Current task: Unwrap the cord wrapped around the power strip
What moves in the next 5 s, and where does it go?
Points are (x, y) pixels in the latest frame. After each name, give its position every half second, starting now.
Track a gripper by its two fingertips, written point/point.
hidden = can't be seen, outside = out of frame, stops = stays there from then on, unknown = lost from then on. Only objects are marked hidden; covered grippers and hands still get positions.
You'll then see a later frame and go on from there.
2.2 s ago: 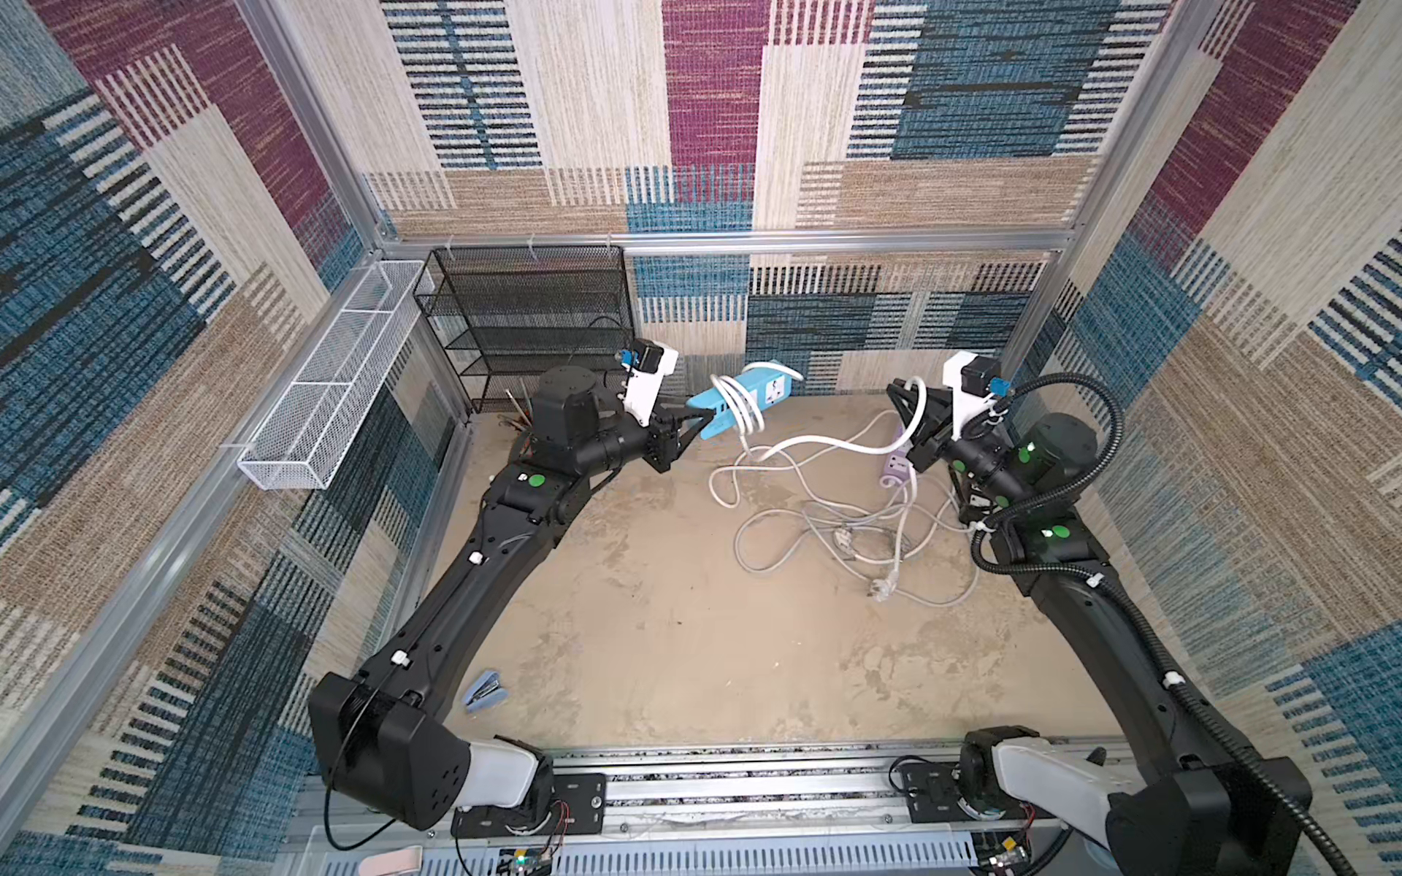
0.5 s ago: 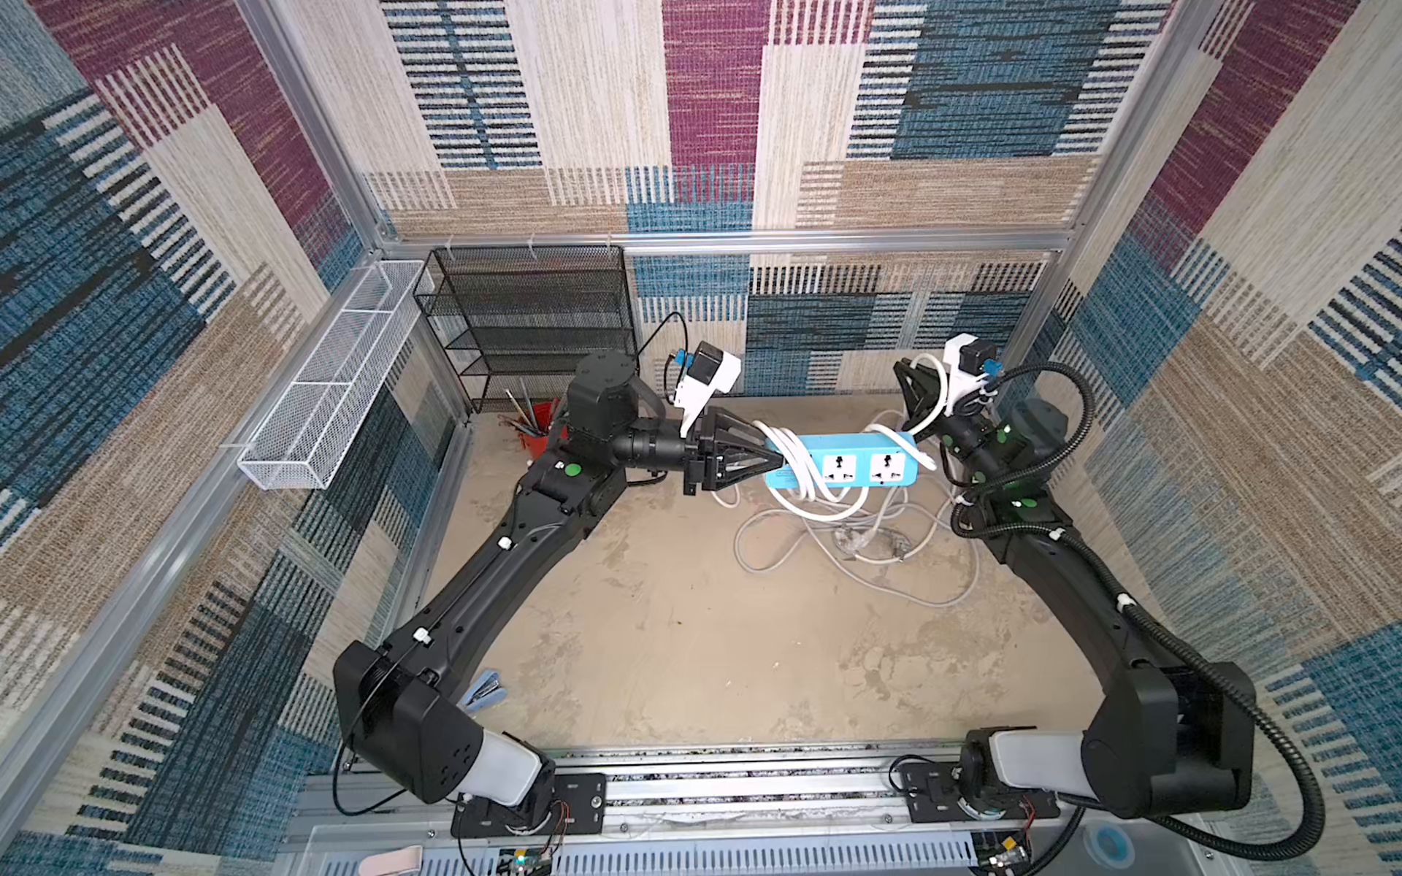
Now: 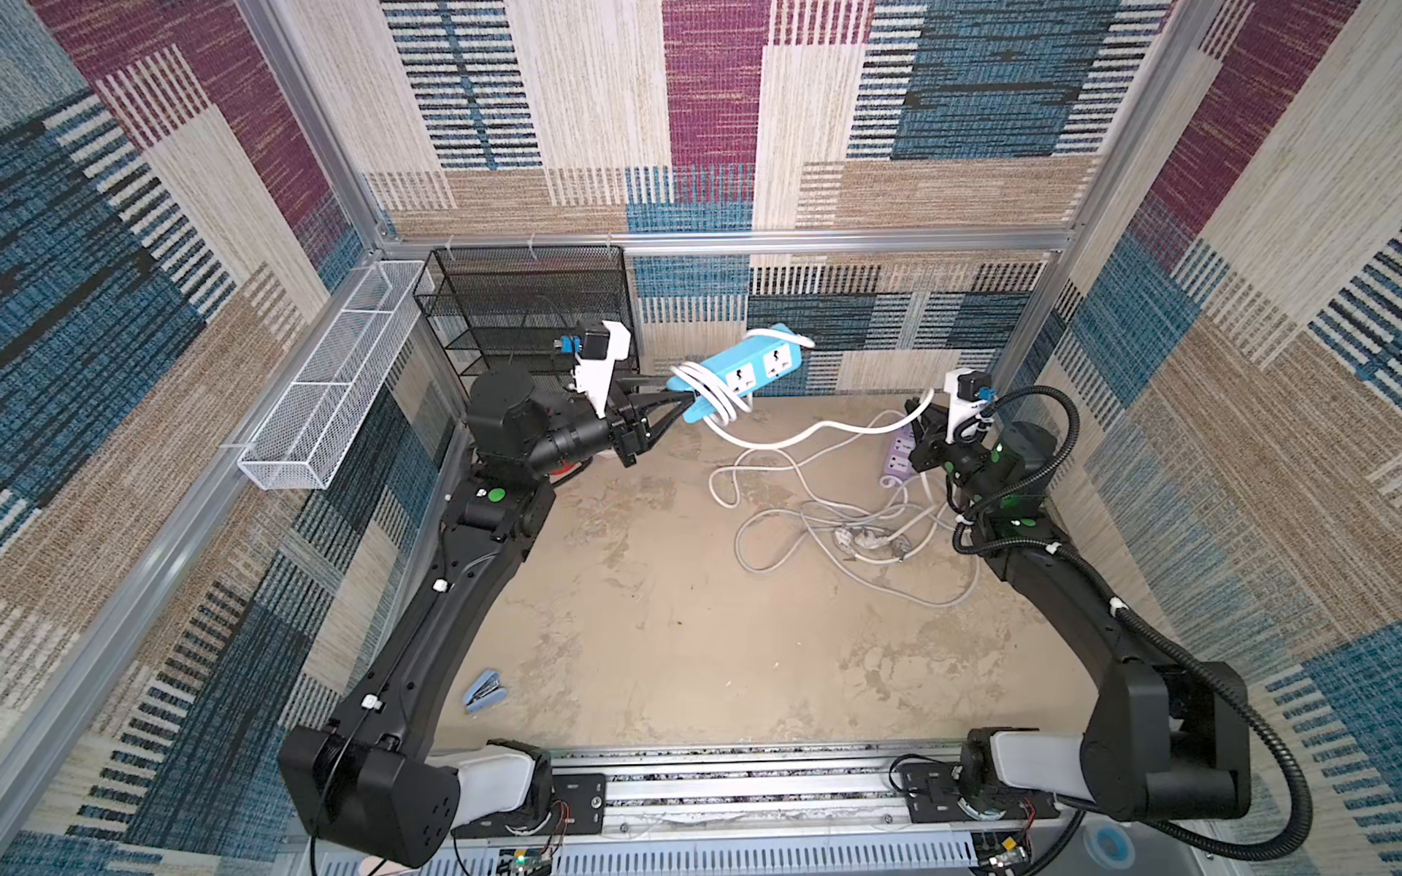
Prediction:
blue power strip: (736, 374) (651, 335) (669, 334) (690, 337) (734, 348) (740, 350) (759, 369) (778, 388) (755, 378) (720, 360) (686, 342)
white power cord: (802, 434) (756, 394) (742, 428) (727, 462) (740, 464) (745, 466) (769, 465) (793, 464) (789, 464) (778, 464) (767, 464)
robot's left gripper: (682, 384)/(693, 397) (606, 355)/(623, 363) (610, 350)/(626, 357) (643, 350)/(656, 359) (680, 357)/(691, 368) (685, 358)/(696, 369) (684, 361)/(695, 372) (716, 385)/(722, 395) (722, 413)/(729, 424) (661, 389)/(677, 399) (637, 357)/(652, 366)
robot's right gripper: (906, 403)/(910, 402) (891, 461)/(895, 461) (870, 474)/(917, 464) (835, 457)/(875, 418) (733, 480)/(757, 426) (687, 467)/(707, 422) (707, 439)/(709, 436) (784, 368)/(787, 365) (848, 309)/(852, 305) (869, 393)/(873, 389) (818, 480)/(821, 478)

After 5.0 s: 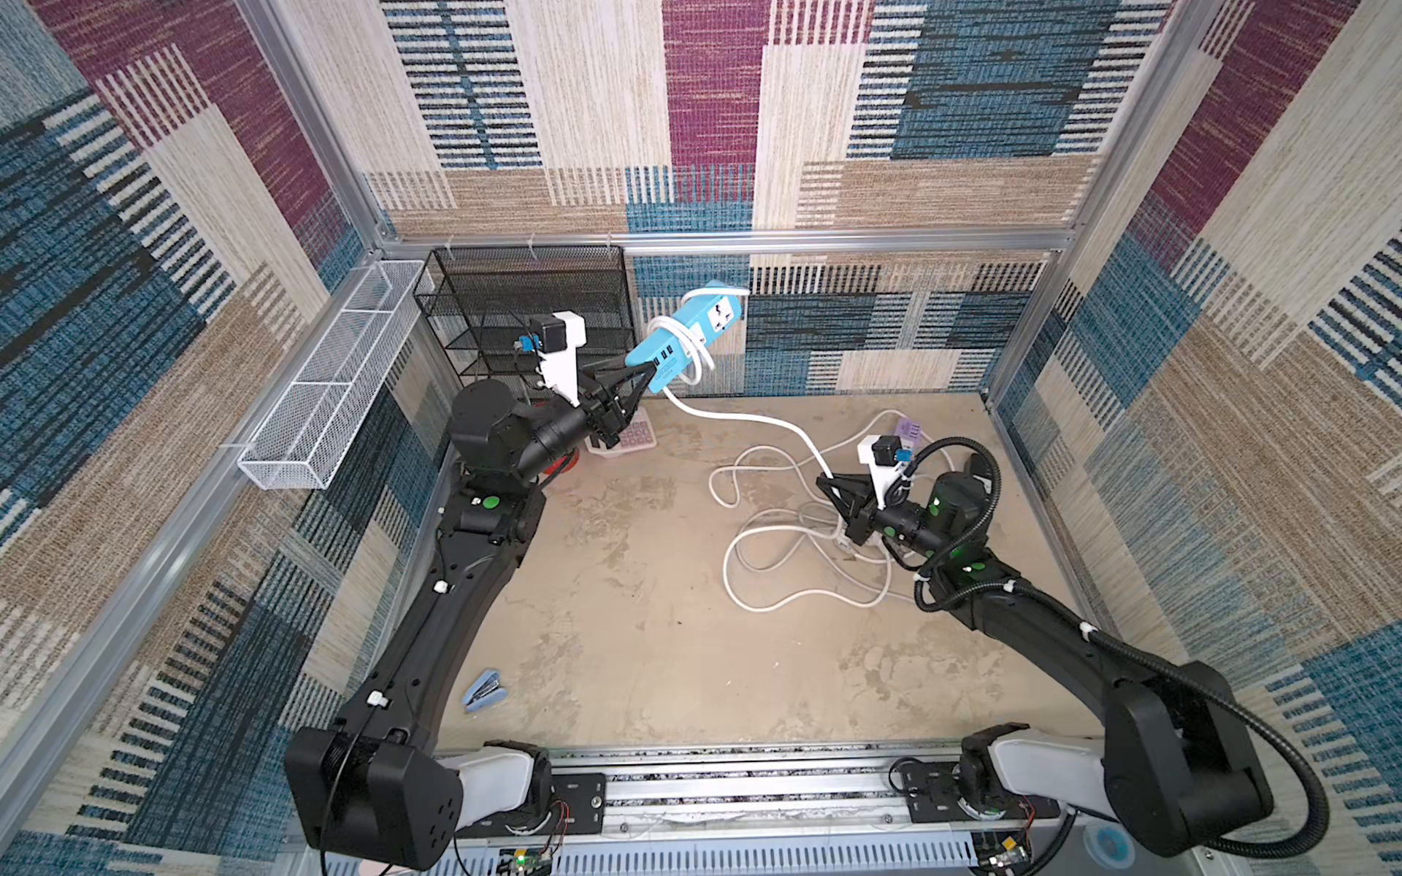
blue power strip: (686, 342) (744, 356) (810, 440) (747, 434) (665, 377) (616, 337) (569, 326) (565, 324) (573, 320) (611, 318) (664, 326)
white power cord: (767, 464) (788, 465) (823, 480) (835, 454) (820, 452) (797, 442) (784, 442) (784, 445) (784, 452) (763, 469) (767, 482)
robot's left gripper: (637, 357)/(652, 366) (685, 356)/(691, 368) (761, 436)/(761, 449) (703, 431)/(713, 441) (622, 382)/(640, 391) (581, 362)/(603, 370) (537, 353)/(559, 357) (533, 354)/(555, 357) (537, 350)/(559, 353) (570, 343)/(588, 348) (617, 346)/(632, 354)
robot's right gripper: (818, 480)/(821, 478) (802, 440)/(805, 438) (846, 341)/(850, 339) (923, 329)/(928, 326) (916, 410)/(920, 409) (926, 460)/(931, 460) (950, 475)/(954, 475) (953, 483)/(957, 484) (932, 473)/(982, 484) (879, 465)/(927, 450) (782, 468)/(813, 423)

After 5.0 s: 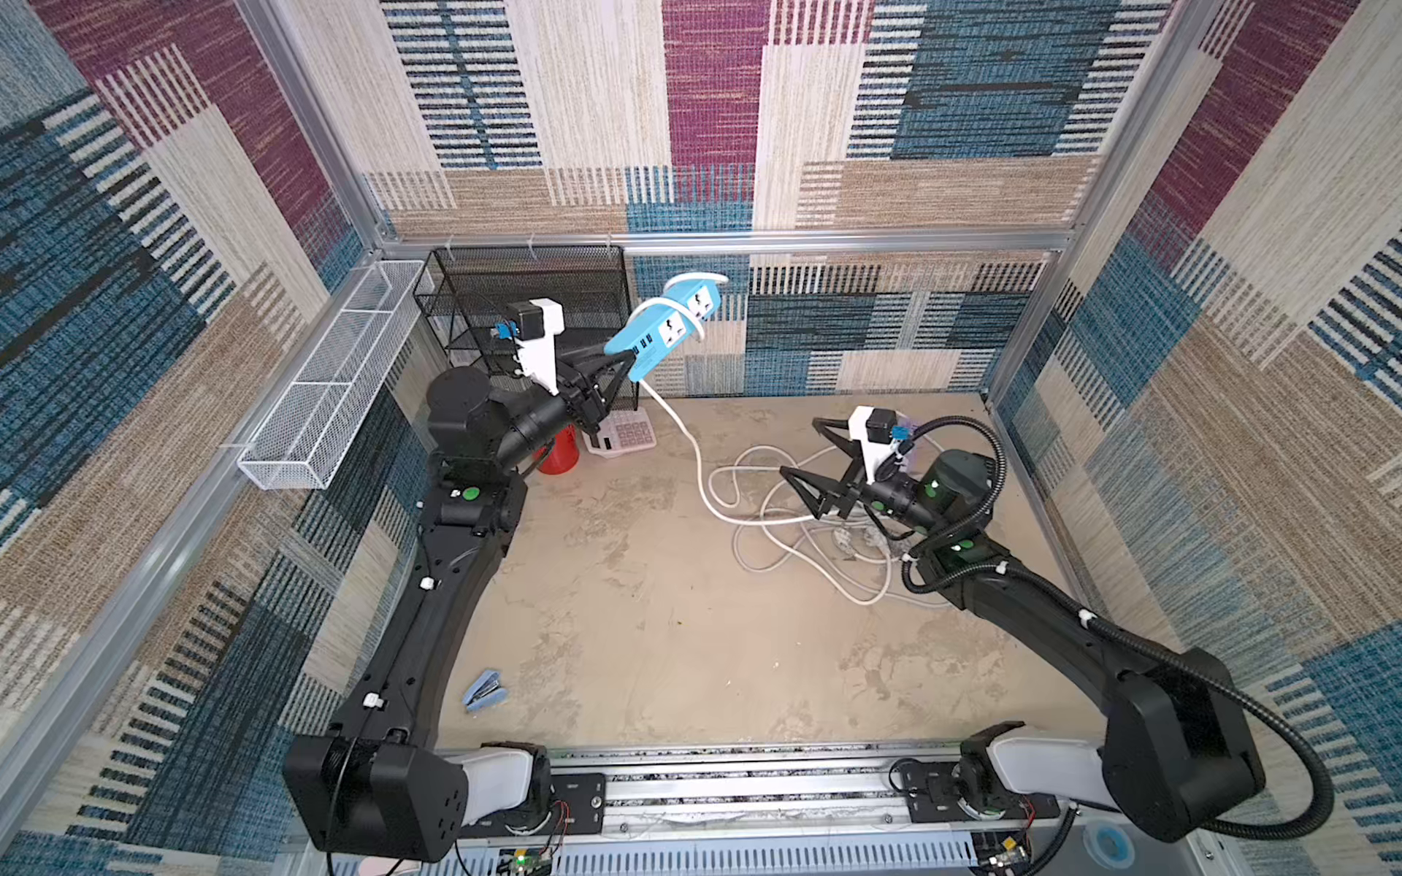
blue power strip: (664, 326) (714, 344) (721, 337) (753, 357) (801, 403) (769, 397) (734, 369) (773, 361) (863, 436) (839, 442) (734, 392)
white power cord: (767, 482) (784, 486) (789, 482) (803, 487) (829, 493) (831, 493) (821, 490) (815, 482) (859, 477) stops
robot's left gripper: (617, 346)/(632, 354) (662, 358)/(674, 367) (665, 354)/(676, 364) (704, 372)/(714, 383) (748, 407)/(757, 420) (717, 400)/(730, 412) (672, 372)/(689, 382) (718, 376)/(730, 386) (800, 431)/(806, 441) (782, 434)/(791, 446) (694, 400)/(711, 410)
robot's right gripper: (782, 468)/(813, 423) (704, 445)/(730, 396) (688, 413)/(694, 401) (749, 386)/(751, 383) (833, 345)/(837, 342) (892, 387)/(896, 384) (811, 476)/(813, 473) (762, 458)/(764, 456) (831, 374)/(834, 372) (946, 356)/(951, 354) (960, 431)/(966, 429)

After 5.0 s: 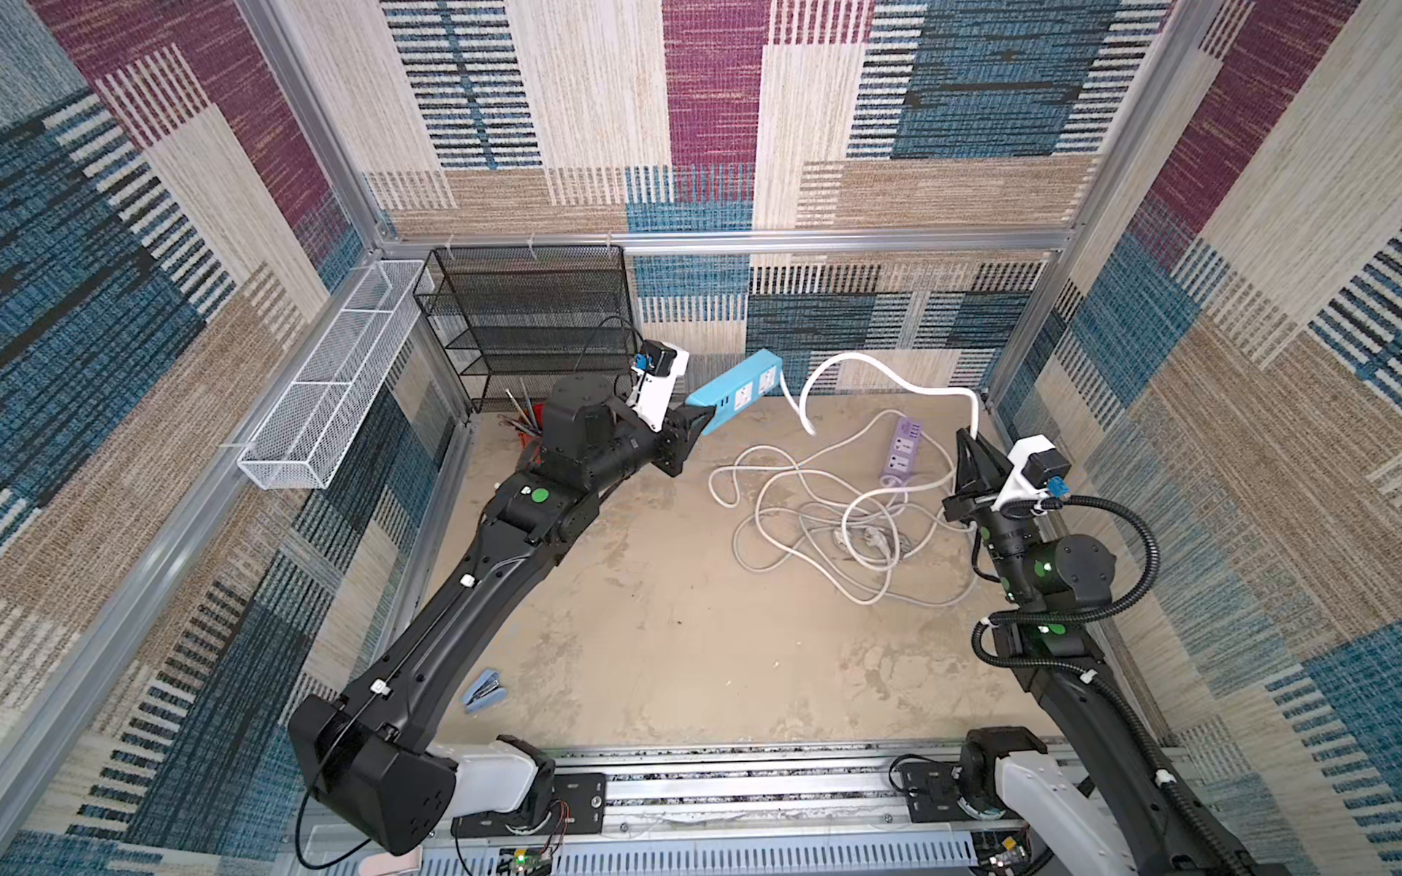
blue power strip: (734, 392) (639, 350) (610, 345) (616, 335) (646, 339) (745, 399) (749, 410) (758, 420) (761, 427) (784, 405) (817, 399)
white power cord: (859, 486) (837, 486) (829, 493) (826, 497) (826, 499) (833, 515) stops
robot's left gripper: (694, 400)/(711, 410) (592, 365)/(613, 370) (567, 361)/(586, 362) (575, 350)/(592, 350) (605, 348)/(620, 348) (697, 391)/(710, 397) (709, 401)/(721, 408) (715, 408)/(727, 415) (713, 405)/(726, 412) (641, 374)/(694, 391) (635, 370)/(690, 386)
robot's right gripper: (960, 431)/(966, 429) (933, 463)/(938, 463) (917, 480)/(921, 481) (893, 481)/(933, 486) (855, 468)/(909, 446) (780, 431)/(826, 373) (745, 451)/(779, 392) (750, 437)/(768, 401) (748, 445)/(761, 415) (782, 410)/(802, 388) (810, 414)/(831, 406)

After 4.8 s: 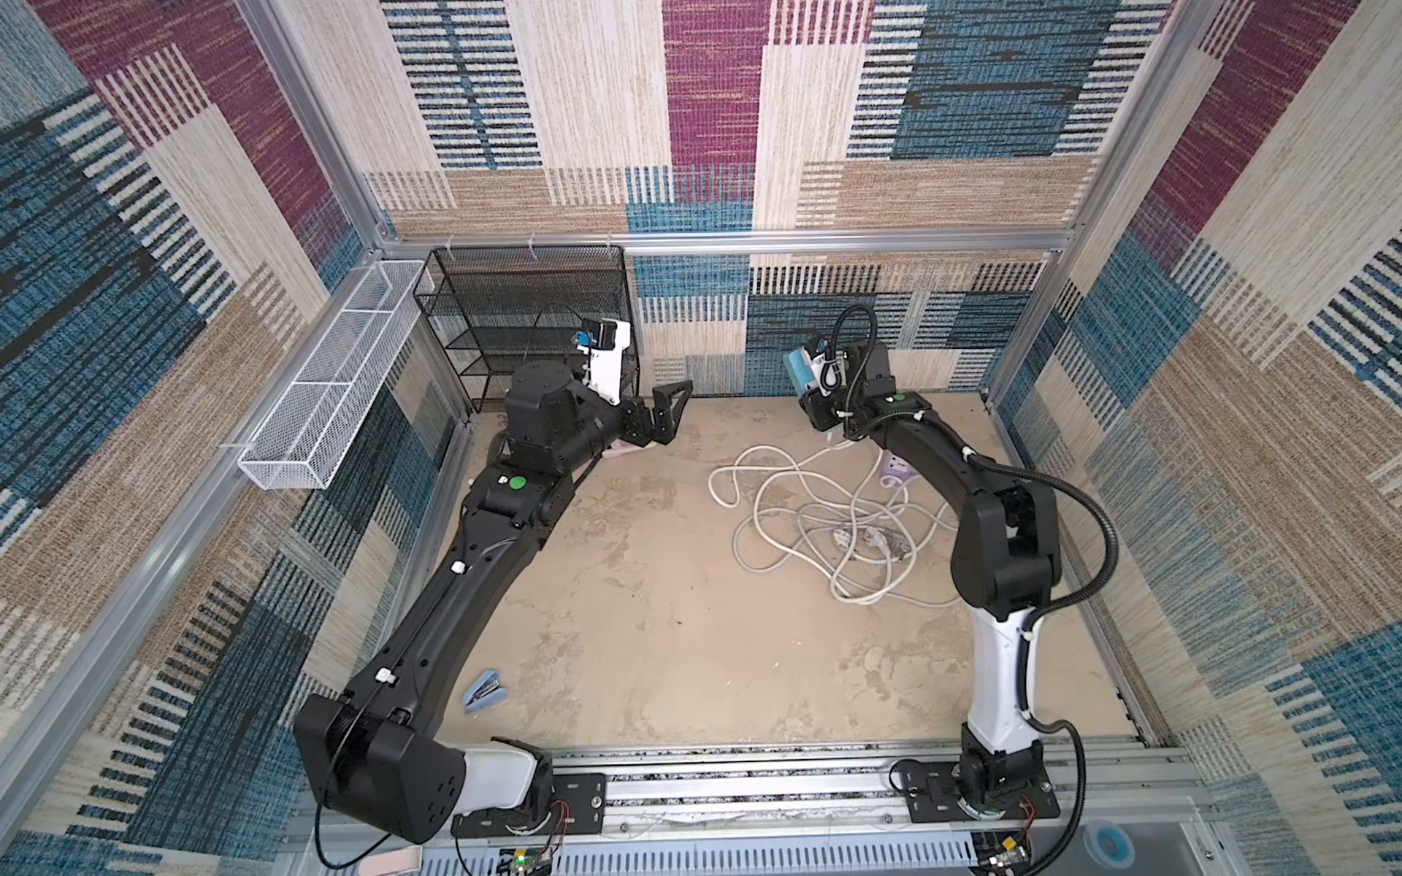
blue power strip: (810, 388) (827, 415) (835, 438) stops
robot's left gripper: (635, 370)/(690, 386) (634, 370)/(689, 386) (635, 371)/(690, 387) (635, 371)/(690, 387) (636, 371)/(690, 387) (636, 372)/(690, 387) (636, 373)/(690, 389) (623, 384)/(681, 400) (566, 468)/(629, 472) (512, 543)/(572, 532) (499, 544)/(557, 531)
robot's right gripper: (803, 402)/(825, 391) (812, 437)/(834, 432) (822, 443)/(843, 439) (819, 462)/(857, 454) (820, 443)/(864, 434) (795, 441)/(832, 431) (796, 434)/(833, 421) (845, 453)/(891, 441) (885, 483)/(936, 480) (900, 499)/(952, 503) (913, 507)/(967, 514)

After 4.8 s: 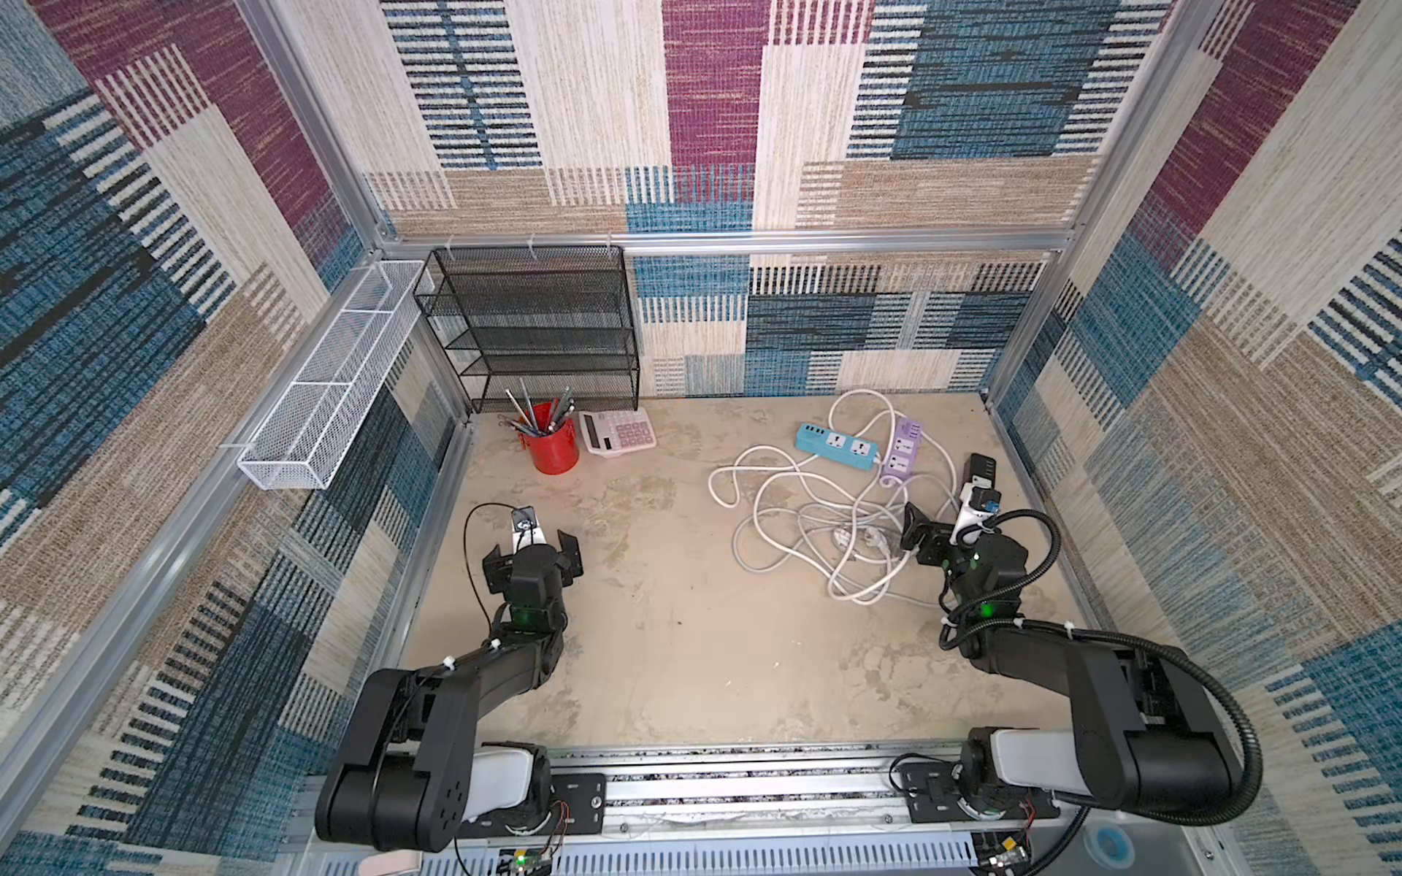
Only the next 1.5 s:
robot's left gripper: (500, 548)/(558, 534) (504, 540)/(561, 527) (524, 525)/(579, 522) (542, 521)/(593, 524)

